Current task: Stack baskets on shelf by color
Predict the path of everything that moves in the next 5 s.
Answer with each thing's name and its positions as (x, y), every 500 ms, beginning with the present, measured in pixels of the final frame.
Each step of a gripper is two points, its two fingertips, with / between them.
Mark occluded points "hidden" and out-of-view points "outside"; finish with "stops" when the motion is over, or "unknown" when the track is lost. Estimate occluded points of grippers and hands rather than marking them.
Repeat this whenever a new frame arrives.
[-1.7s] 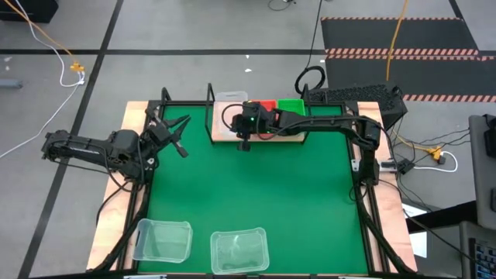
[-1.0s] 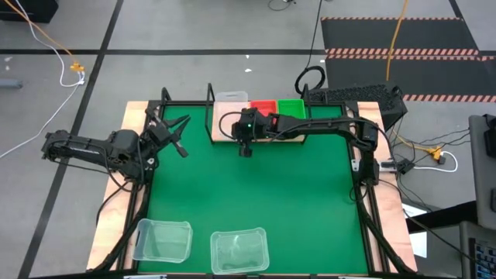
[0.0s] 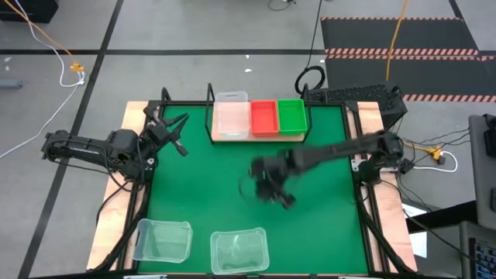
clear plastic basket: (239, 250) (239, 250) (239, 248) (237, 238) (235, 228) (235, 115) (233, 84) (233, 97) (233, 108) (234, 113) (233, 114)
robot's right gripper: (262, 200)/(257, 195) (270, 224)/(265, 222) (269, 242)/(263, 241) (264, 229)/(263, 229) (266, 224)/(266, 224) (254, 145)/(254, 145) (243, 110)/(243, 110) (243, 122)/(243, 122) (245, 124)/(244, 123) (244, 121)/(244, 117) (246, 129)/(246, 129)

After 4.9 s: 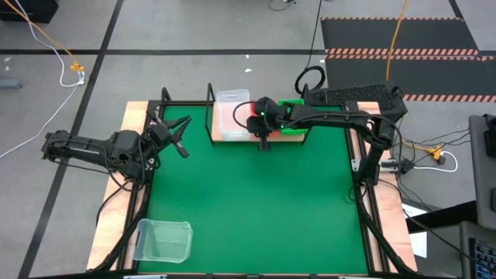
clear plastic basket: (163, 240) (163, 240) (163, 240) (163, 240) (163, 240) (163, 240) (163, 240) (162, 240) (165, 242) (173, 245) (173, 232)
robot's left gripper: (190, 116)/(191, 118) (190, 116)/(191, 118) (189, 116)/(191, 118) (189, 113)/(191, 115) (190, 115)/(191, 116) (190, 130)/(192, 132) (183, 142)/(185, 143) stops
robot's right gripper: (249, 131)/(249, 131) (242, 133)/(242, 133) (224, 165)/(224, 165) (201, 190)/(199, 185) (194, 226)/(189, 220) (194, 242)/(188, 237) (192, 242)/(186, 238) (193, 238)/(187, 234) (196, 234)/(191, 229) (201, 231)/(195, 227) (200, 231)/(199, 230)

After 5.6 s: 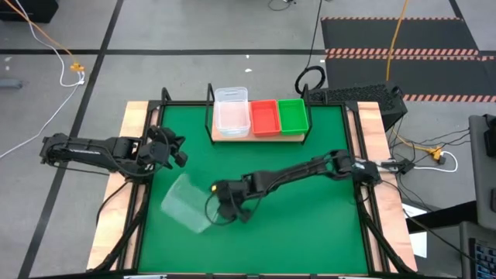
clear plastic basket: (190, 204) (225, 177) (230, 165) (229, 163) (225, 170) (227, 137) (228, 97) (231, 100) (233, 104) (232, 111) (233, 112)
robot's left gripper: (184, 138)/(185, 139) (190, 134)/(191, 135) (194, 129)/(195, 130) stops
robot's right gripper: (218, 210)/(218, 210) (255, 190)/(255, 190) (244, 186)/(242, 180) (236, 186)/(234, 179) (238, 191)/(237, 190) (238, 151)/(238, 151) (229, 119)/(229, 119) (235, 125)/(235, 125) (238, 127)/(238, 127) (234, 127)/(234, 120) (239, 122)/(239, 115)

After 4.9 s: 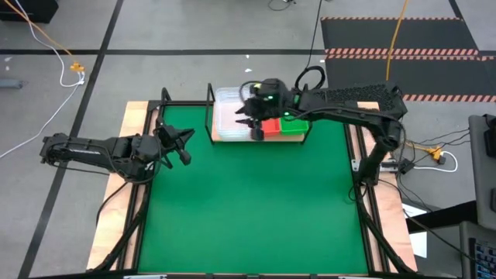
robot's left gripper: (194, 130)/(195, 131) (197, 138)/(198, 139) (206, 152)/(206, 154) (195, 149)/(196, 151) (194, 149)/(194, 151) (197, 156)/(197, 158) (193, 158)/(194, 159) (193, 162)/(193, 164) (194, 168)/(194, 170) stops
robot's right gripper: (236, 120)/(236, 113) (269, 140)/(268, 134) (296, 164)/(295, 161) (314, 166)/(314, 166) (310, 172)/(309, 172) stops

